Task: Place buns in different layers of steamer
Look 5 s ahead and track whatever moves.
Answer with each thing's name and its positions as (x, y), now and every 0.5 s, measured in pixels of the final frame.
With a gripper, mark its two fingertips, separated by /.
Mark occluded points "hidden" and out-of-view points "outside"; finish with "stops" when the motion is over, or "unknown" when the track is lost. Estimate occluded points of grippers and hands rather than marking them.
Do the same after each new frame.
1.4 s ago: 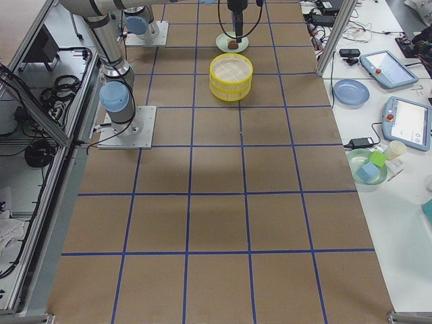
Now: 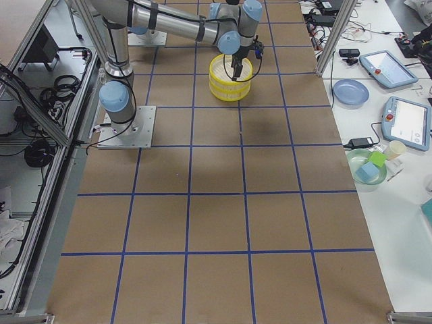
yellow steamer layer: (231, 72) (232, 71) (233, 71) (234, 77) (235, 92) (236, 106) (236, 113) (236, 115) (236, 114) (237, 113) (237, 93)
cream white bun: hidden hidden hidden hidden hidden (241, 31) (240, 41) hidden hidden hidden hidden
robot's left gripper: (228, 18)/(228, 27) (232, 26)/(232, 34) (231, 32)/(230, 39) (230, 36)/(230, 40) (232, 37)/(232, 37) (240, 28)/(240, 29) (239, 39)/(240, 39) (234, 60)/(235, 60) (232, 65)/(233, 68) (232, 59)/(234, 68) (242, 41)/(243, 50)
robot's right gripper: (233, 69)/(234, 82) (234, 80)/(235, 89) (235, 84)/(236, 85) (236, 83)/(236, 85) (240, 101)/(240, 102) (241, 121)/(241, 123) (241, 127)/(241, 128) (240, 127)/(241, 128) (240, 127)/(241, 128) (241, 125)/(241, 126) (242, 109)/(243, 110)

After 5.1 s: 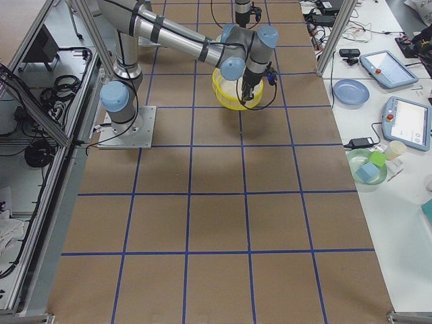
yellow steamer layer: (238, 90) (236, 84) (235, 77) (233, 72) stops
robot's left gripper: (243, 37)/(243, 46) (238, 33)/(238, 42) (233, 37)/(233, 45) (233, 41)/(233, 44) (235, 40)/(235, 41) (242, 27)/(242, 28) (243, 26)/(243, 27) (239, 39)/(239, 40) (235, 54)/(236, 55) (236, 54)/(239, 60) (239, 41)/(240, 51)
robot's right gripper: (242, 104)/(243, 105) (237, 84)/(238, 85) (235, 83)/(235, 84) (234, 84)/(234, 85) (233, 84)/(234, 86) (239, 69)/(240, 79) (240, 43)/(241, 55) (236, 38)/(237, 50) (237, 35)/(239, 48) stops

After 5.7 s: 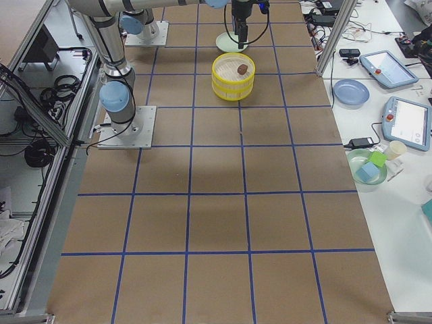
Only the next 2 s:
robot's left gripper: (241, 9)/(241, 19) outside outside stops

